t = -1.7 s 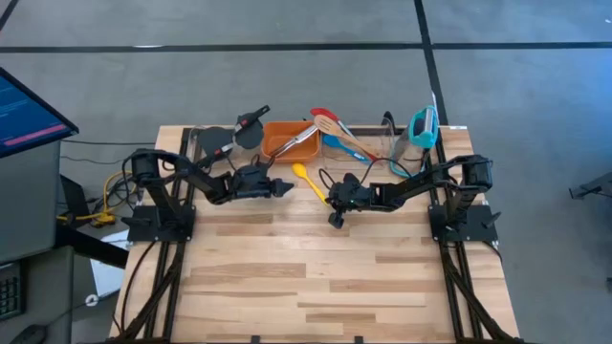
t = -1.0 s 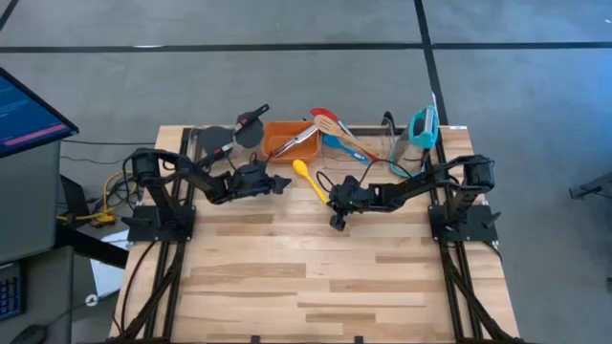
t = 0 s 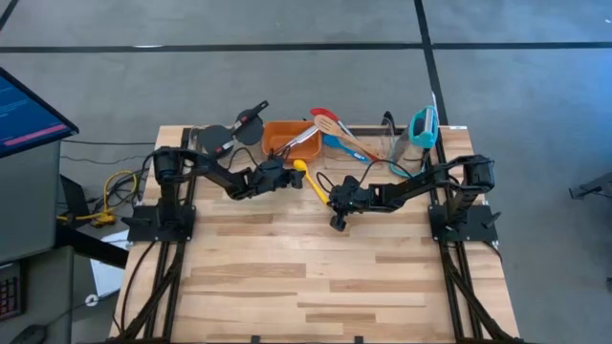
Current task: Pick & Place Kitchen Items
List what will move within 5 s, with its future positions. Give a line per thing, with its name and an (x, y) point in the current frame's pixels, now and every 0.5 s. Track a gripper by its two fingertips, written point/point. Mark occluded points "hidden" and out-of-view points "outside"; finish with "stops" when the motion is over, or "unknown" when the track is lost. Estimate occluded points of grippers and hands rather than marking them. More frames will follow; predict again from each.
yellow spoon: (312, 183) (312, 183) (312, 182) (313, 182) (314, 185) (316, 188) (319, 188) (322, 185) (332, 170) (346, 147) (356, 134)
robot's left gripper: (296, 171)/(304, 172) (301, 170)/(307, 172) (307, 175)/(307, 175) (310, 175)/(310, 175) (307, 178)/(307, 178) (310, 182)/(310, 182) (311, 185)/(311, 185) (314, 186)/(314, 186) stops
robot's right gripper: (330, 205)/(330, 205) (330, 205)/(330, 205) (330, 205)/(330, 205) (329, 207)/(329, 207) (321, 204)/(322, 202) (312, 200)/(316, 187) (314, 189)/(314, 188) (317, 187)/(318, 186) (323, 173)/(323, 172) (343, 138)/(344, 138) (352, 133)/(353, 132)

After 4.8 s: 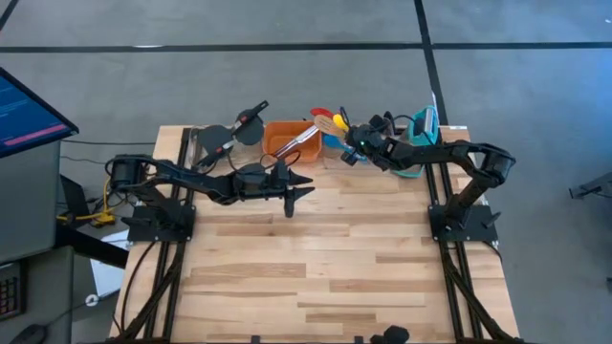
robot's left gripper: (313, 182)/(314, 189) (313, 182)/(314, 189) (312, 179)/(313, 185) (281, 177)/(281, 178) (249, 181)/(249, 181) (231, 180)/(231, 180) (229, 183)/(229, 184) (230, 182)/(230, 182) (238, 189)/(238, 189) (240, 184)/(240, 184) (245, 188)/(245, 188)
robot's right gripper: (352, 132)/(353, 131) (350, 136)/(355, 129) (340, 137)/(344, 131) (341, 168)/(341, 168) (360, 174)/(360, 174) (379, 179)/(379, 179) (400, 183)/(400, 183) (405, 180)/(405, 180) (386, 192)/(386, 192) stops

